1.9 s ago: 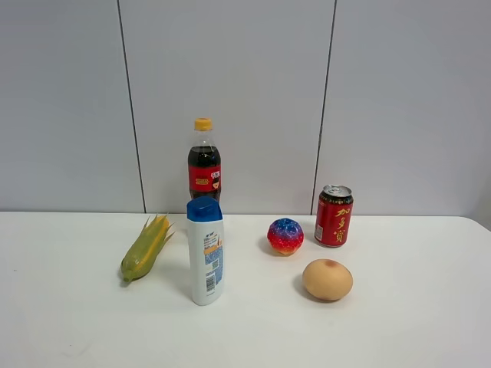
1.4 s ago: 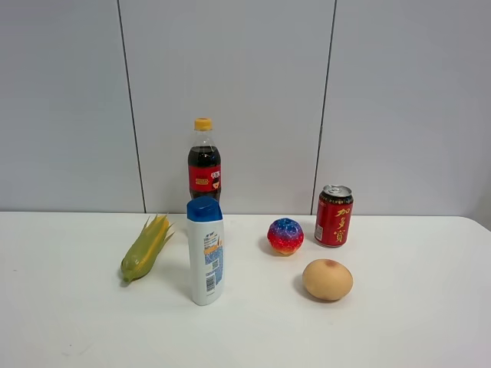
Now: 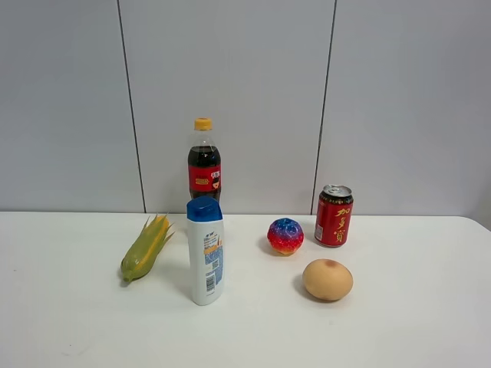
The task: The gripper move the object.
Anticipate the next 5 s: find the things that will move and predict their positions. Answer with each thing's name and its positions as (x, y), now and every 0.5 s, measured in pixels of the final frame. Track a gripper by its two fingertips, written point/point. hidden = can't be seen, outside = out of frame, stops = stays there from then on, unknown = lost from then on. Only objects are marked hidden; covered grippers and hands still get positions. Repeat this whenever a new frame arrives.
rainbow speckled ball: (285, 236) (285, 236) (285, 236) (285, 236) (285, 236) (285, 236) (285, 236) (285, 236) (285, 236) (285, 220) (284, 175)
black robot gripper: outside outside (198, 48)/(257, 39) (255, 101)/(314, 110) (301, 152)/(358, 175) (293, 186)/(338, 208) (284, 208)/(318, 227) (275, 217)/(306, 234) (274, 234)/(307, 252) (273, 220)/(307, 238) (269, 177)/(305, 192)

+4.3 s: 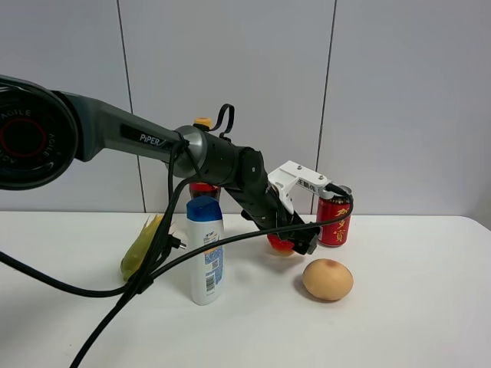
rainbow speckled ball: (285, 236) (285, 191) (284, 146) (256, 105) (123, 82) (62, 122) (46, 169) (65, 195) (83, 222) (95, 240) (97, 242)
black robot gripper: (275, 235)/(308, 254) (270, 192)/(306, 209) (266, 149)/(303, 163) (235, 111)/(275, 123) (100, 92)/(144, 101) (40, 131)/(82, 140) (27, 176)/(65, 186) (47, 202)/(82, 212) (67, 228)/(99, 238) (81, 245)/(111, 255) (83, 246)/(113, 256)

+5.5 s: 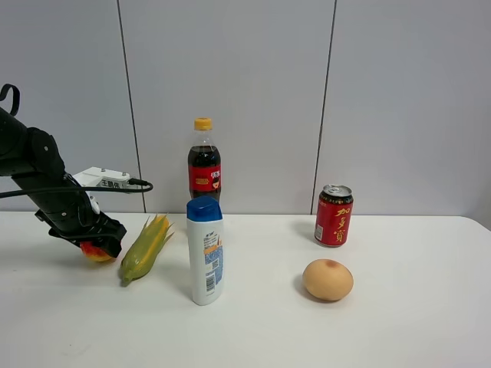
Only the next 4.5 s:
black robot gripper: (84, 248)/(115, 258) (68, 249)/(107, 258) (51, 250)/(100, 258) (41, 251)/(95, 258) outside outside outside outside outside outside

